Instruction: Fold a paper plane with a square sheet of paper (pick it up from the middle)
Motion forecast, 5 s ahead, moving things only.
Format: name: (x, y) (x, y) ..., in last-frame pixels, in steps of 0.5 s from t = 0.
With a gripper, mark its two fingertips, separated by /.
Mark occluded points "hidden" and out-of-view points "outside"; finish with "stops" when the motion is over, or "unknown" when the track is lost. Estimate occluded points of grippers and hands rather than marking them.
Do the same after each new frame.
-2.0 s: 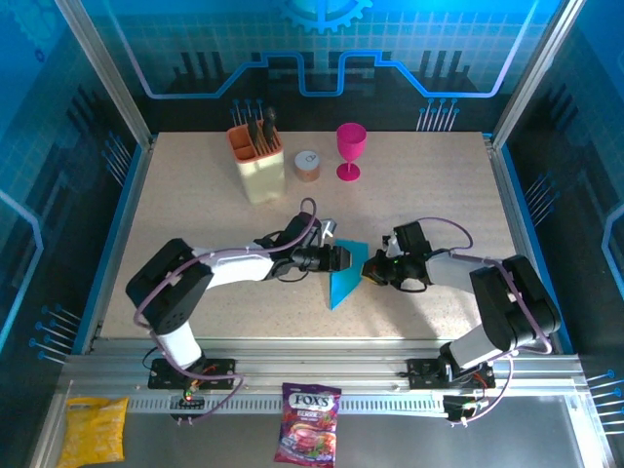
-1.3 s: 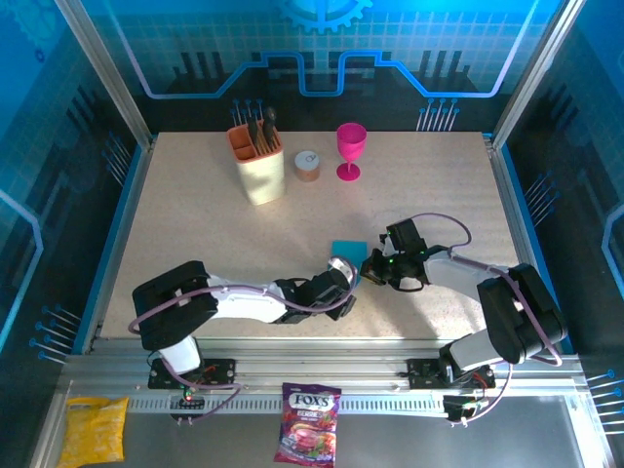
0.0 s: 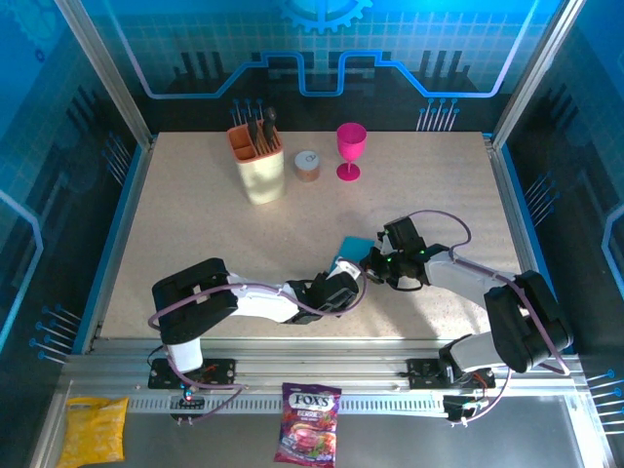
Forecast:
blue folded paper: (346, 266) (344, 266) (342, 266) (343, 268) (344, 270) (339, 269) (338, 268) stops
robot's left gripper: (334, 281)/(348, 291) (331, 275)/(343, 286) (336, 281)/(336, 281) (336, 287)/(337, 287) (334, 291)/(334, 291) (332, 290)/(332, 290) (329, 288)/(329, 288) (326, 287)/(327, 287) stops
robot's right gripper: (358, 273)/(359, 273) (358, 276)/(359, 276) (357, 271)/(361, 273) (357, 245)/(362, 247) (339, 262)/(341, 262) (339, 267)/(340, 267) (336, 266)/(337, 266) (335, 238)/(341, 241) (340, 274)/(342, 275) (327, 273)/(327, 273) (324, 272)/(325, 272)

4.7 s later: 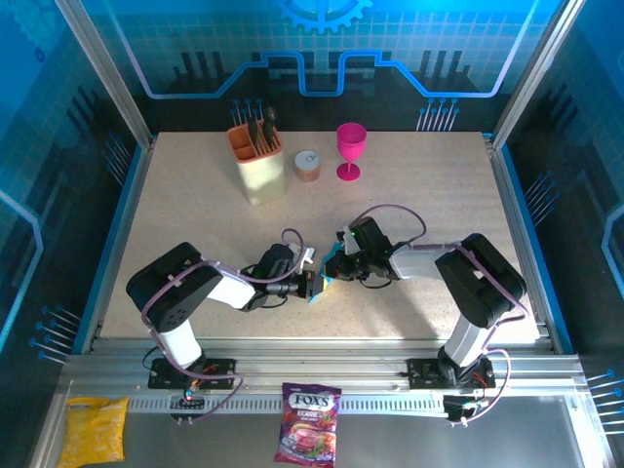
robot's left gripper: (325, 283)/(325, 283) (325, 283)/(325, 283) (325, 283)/(325, 283) (325, 283)/(325, 283) (325, 283)/(325, 283) (326, 283)/(326, 284) (318, 272)/(326, 273) (332, 283)/(332, 283) (336, 290)/(336, 290) (333, 284)/(333, 284) (325, 285)/(325, 285)

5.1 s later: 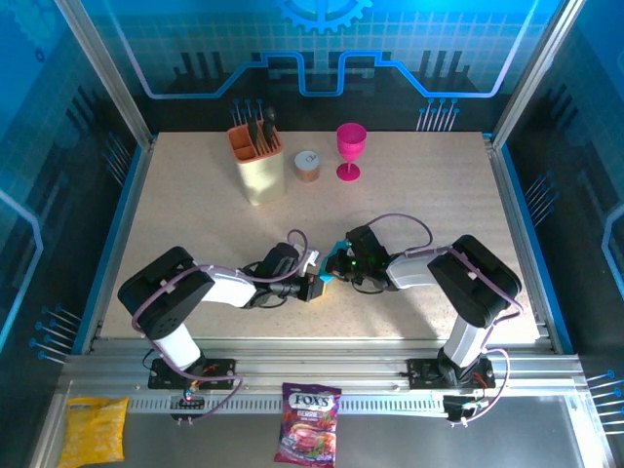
robot's left gripper: (324, 287)/(324, 287) (322, 289)/(322, 289) (312, 295)/(312, 295) (295, 309)/(295, 309) (324, 293)/(324, 293) (318, 288)/(318, 288) stops
robot's right gripper: (328, 269)/(329, 269) (328, 269)/(328, 269) (328, 269)/(329, 269) (328, 269)/(329, 269) (328, 269)/(329, 269) (328, 269)/(329, 269) (331, 270)/(332, 270) (329, 274)/(330, 274) (323, 285)/(323, 285) (327, 280)/(327, 280) (341, 264)/(341, 264)

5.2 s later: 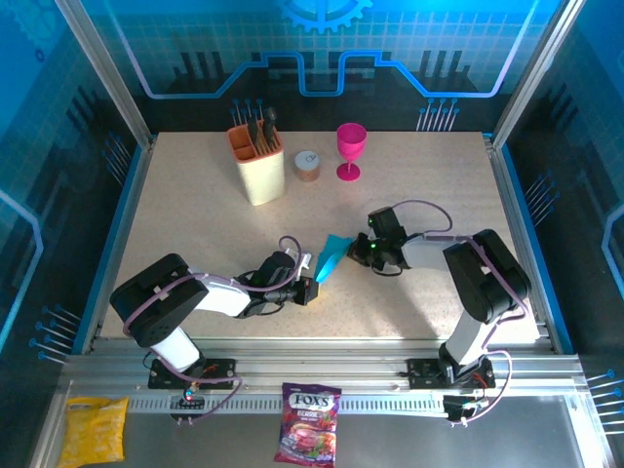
robot's right gripper: (350, 255)/(350, 255) (345, 257)/(346, 257) (324, 269)/(324, 269) (329, 257)/(329, 257) (339, 242)/(339, 243) (350, 230)/(351, 230) (363, 218)/(364, 218) (363, 226)/(364, 227) (324, 267)/(324, 267) (331, 266)/(332, 266) (358, 236)/(359, 236)

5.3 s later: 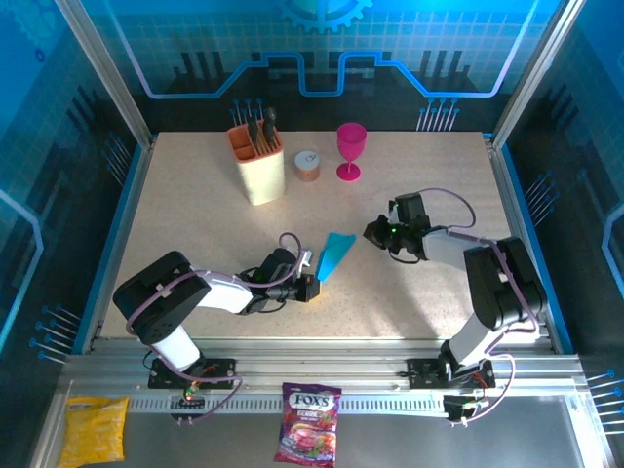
blue folded paper: (332, 256) (331, 257) (331, 257) (331, 257) (331, 257) (331, 257) (332, 257) (332, 257) (332, 258) (337, 265) (318, 268)
robot's left gripper: (319, 287)/(319, 287) (319, 287)/(319, 287) (324, 281)/(324, 281) (327, 281)/(327, 281) (319, 290)/(319, 290) (303, 302)/(304, 302) (314, 239)/(321, 238) (323, 234)/(330, 233) (328, 243)/(335, 242) (342, 254)/(342, 254) (313, 235)/(313, 235)
robot's right gripper: (365, 235)/(365, 235) (329, 252)/(330, 252) (334, 253)/(335, 254) (333, 252)/(334, 252) (332, 252)/(332, 253) (334, 247)/(334, 247) (360, 256)/(360, 256) (353, 263)/(354, 264) (351, 263)/(351, 264) (350, 263)/(350, 263) (345, 263)/(346, 264)

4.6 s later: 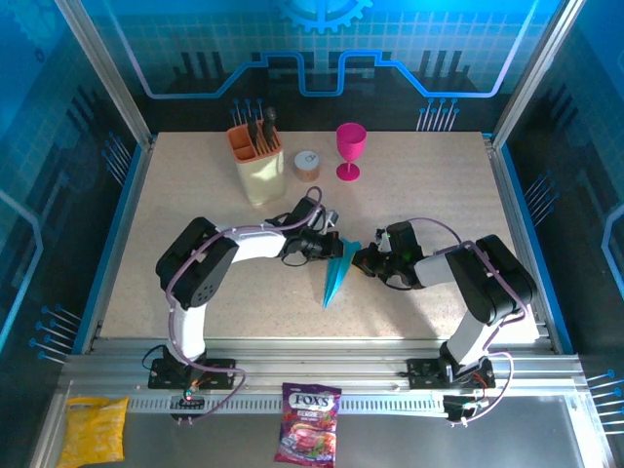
blue folded paper: (338, 267) (314, 268) (289, 269) (283, 269) stops
robot's left gripper: (342, 254)/(342, 254) (303, 234)/(304, 234) (293, 255)/(293, 255) (283, 255)/(301, 257) (279, 257)/(301, 260) (278, 260)/(301, 263) (281, 249)/(305, 252) (244, 190)/(283, 188) (175, 213)/(211, 203) (194, 222)/(228, 218) (195, 221)/(229, 218)
robot's right gripper: (350, 263)/(350, 263) (344, 265)/(344, 266) (354, 277)/(354, 277) (353, 281)/(353, 281) (350, 282)/(350, 282) (348, 280)/(349, 280) (347, 280)/(347, 280) (374, 228)/(407, 236) (431, 220)/(465, 231) (410, 230)/(443, 230) (408, 217)/(441, 215)

